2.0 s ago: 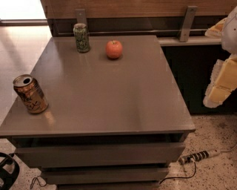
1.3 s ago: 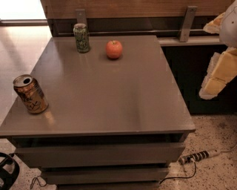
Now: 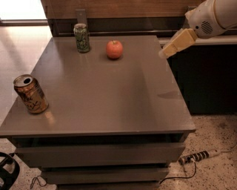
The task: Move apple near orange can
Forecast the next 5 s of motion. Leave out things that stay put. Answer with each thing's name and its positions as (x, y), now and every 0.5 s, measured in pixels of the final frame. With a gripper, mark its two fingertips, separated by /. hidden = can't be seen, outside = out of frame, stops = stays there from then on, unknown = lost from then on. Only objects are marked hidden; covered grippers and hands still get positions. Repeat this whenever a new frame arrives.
robot gripper: (161, 55)/(186, 15) (151, 51)/(175, 15) (149, 51)/(173, 15) (142, 48)/(166, 16) (137, 46)/(160, 17) (131, 47)/(152, 21) (125, 49)/(145, 24) (119, 51)/(139, 28) (115, 53)/(134, 32) (113, 54)/(132, 35) (110, 55)/(129, 36)

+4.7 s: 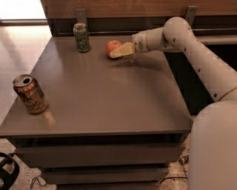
red apple: (114, 50) (114, 50) (114, 50) (114, 49) (113, 49) (113, 48) (111, 48) (112, 46) (114, 42) (111, 47) (108, 51)
robot gripper: (112, 55)/(131, 36) (108, 55)/(127, 36) (105, 55)/(123, 36) (105, 54)/(118, 39) (105, 53)/(113, 42) (105, 53)/(112, 43) (104, 53)/(111, 42) (104, 51)/(111, 40) (107, 47)/(114, 36) (103, 53)/(111, 40) (100, 58)/(107, 44)

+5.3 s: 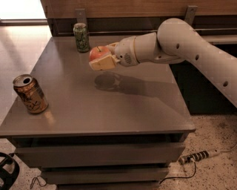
red apple: (100, 58) (87, 67) (78, 74) (76, 81) (76, 83) (74, 86) (69, 91) (65, 94) (63, 98) (62, 99) (61, 99)
robot gripper: (91, 65)/(99, 50) (78, 75)/(87, 59) (70, 84)/(78, 66) (68, 91)/(75, 72) (67, 93)/(75, 74) (65, 96)/(73, 77) (60, 101)/(68, 82) (56, 105)/(64, 85) (55, 109)/(62, 89) (54, 109)/(62, 89) (55, 114)/(63, 86)

